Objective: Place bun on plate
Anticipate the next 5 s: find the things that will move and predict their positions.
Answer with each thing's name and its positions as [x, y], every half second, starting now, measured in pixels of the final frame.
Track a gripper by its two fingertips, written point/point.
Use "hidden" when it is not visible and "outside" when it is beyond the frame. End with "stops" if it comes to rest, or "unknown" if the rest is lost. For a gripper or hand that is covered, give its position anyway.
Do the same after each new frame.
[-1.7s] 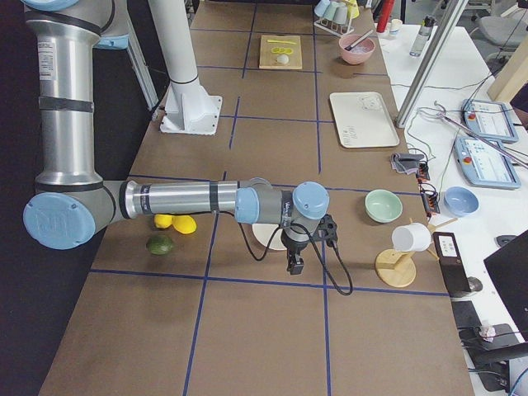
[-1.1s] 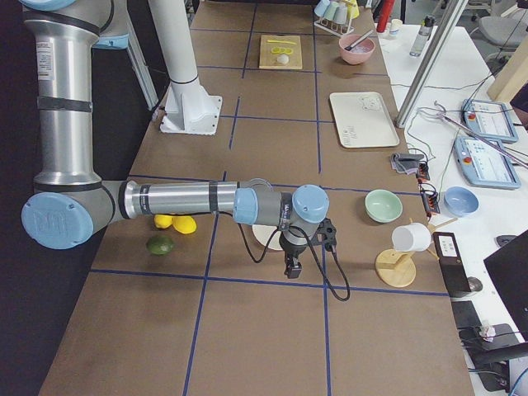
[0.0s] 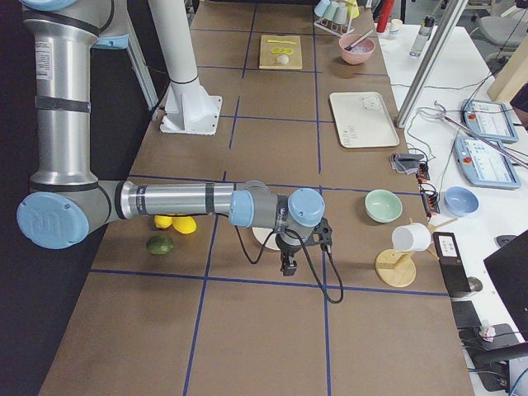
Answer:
round cream plate: [278, 226] [278, 226] [278, 226] [278, 226] [278, 226] [278, 226] [280, 224] [284, 219] [292, 191] [294, 163] [294, 135]
robot's right gripper: [280, 241]/[284, 268] [282, 239]/[286, 266] [294, 239]/[293, 265] [293, 231]/[290, 256] [287, 229]/[284, 253] [285, 234]/[282, 256] [284, 240]/[282, 252] [281, 242]/[281, 244] [282, 219]/[282, 220] [297, 166]/[297, 167] [293, 133]/[292, 134]

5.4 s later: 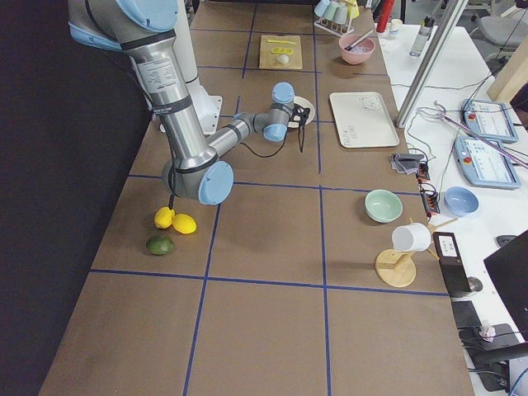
robot's left gripper: outside/[290, 1] outside/[290, 2] outside/[290, 2] outside/[291, 2] [293, 14]/[289, 19] [290, 34]/[284, 40] [286, 47]/[278, 53] [284, 52]/[276, 58] [285, 56]/[277, 63] [284, 60]/[279, 64] [283, 62]/[281, 63]
robot's right gripper: [285, 126]/[285, 126] [281, 128]/[281, 129] [281, 129]/[281, 130] [288, 122]/[283, 133] [298, 128]/[291, 146] [300, 145]/[296, 164] [300, 149]/[296, 167] stops

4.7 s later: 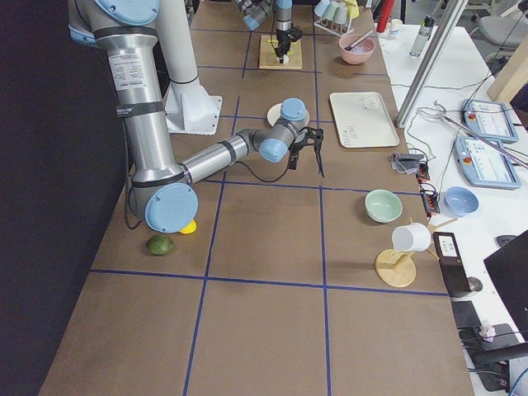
white bun: [283, 59] [284, 67] [286, 74] hidden hidden hidden hidden hidden hidden hidden hidden
robot's left gripper: [283, 61]/[280, 64] [284, 63]/[283, 64] [287, 78]/[286, 79] [289, 103]/[289, 104] [286, 115]/[286, 117] [286, 118]/[286, 121] [288, 118]/[288, 122] [289, 113]/[289, 123] [289, 94]/[289, 103] [291, 61]/[288, 70] [294, 23]/[289, 32]
robot's right gripper: [298, 149]/[294, 168] [296, 149]/[293, 168] [292, 151]/[289, 170] [290, 155]/[288, 175] [290, 156]/[287, 175] [290, 156]/[287, 175] [290, 155]/[287, 174] [290, 155]/[288, 174] [293, 158]/[291, 178] [298, 178]/[299, 200] [292, 214]/[296, 238]

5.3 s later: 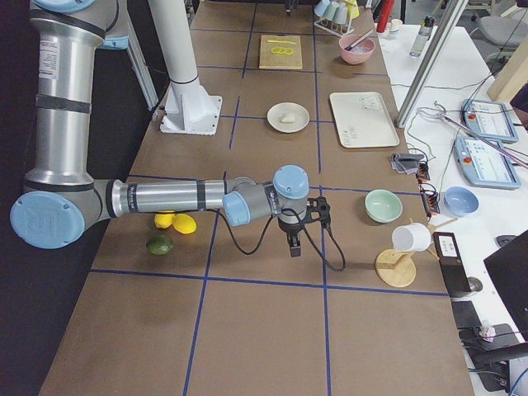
robot's left gripper: [293, 10]/[287, 17] [291, 0]/[286, 5] outside/[284, 2] stops
robot's right gripper: [290, 228]/[294, 253] [288, 235]/[292, 262] [288, 234]/[292, 261] [280, 241]/[285, 268] [275, 246]/[280, 273] [274, 241]/[280, 268] [276, 240]/[280, 267] [276, 241]/[281, 268] stops

